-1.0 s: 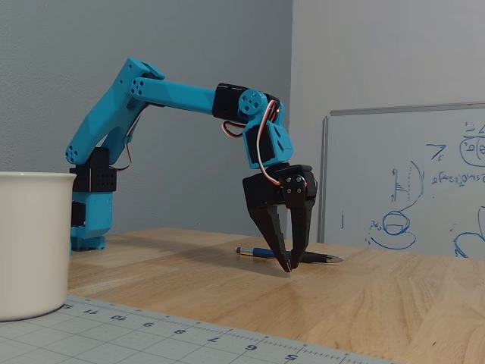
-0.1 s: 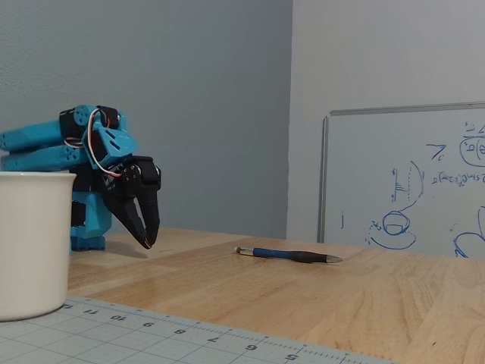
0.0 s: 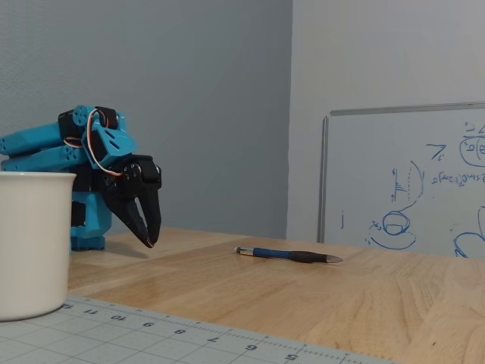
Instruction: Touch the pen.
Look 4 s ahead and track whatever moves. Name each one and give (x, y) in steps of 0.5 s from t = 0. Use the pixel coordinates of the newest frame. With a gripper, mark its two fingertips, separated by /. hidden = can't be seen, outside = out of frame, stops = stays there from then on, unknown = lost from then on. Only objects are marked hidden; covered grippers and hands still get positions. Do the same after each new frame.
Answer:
black robot gripper: (150, 247)/(154, 243) (159, 240)/(162, 236) (198, 216)/(202, 210) (266, 218)/(270, 212) (305, 237)/(309, 232) (313, 251)/(317, 246) stops

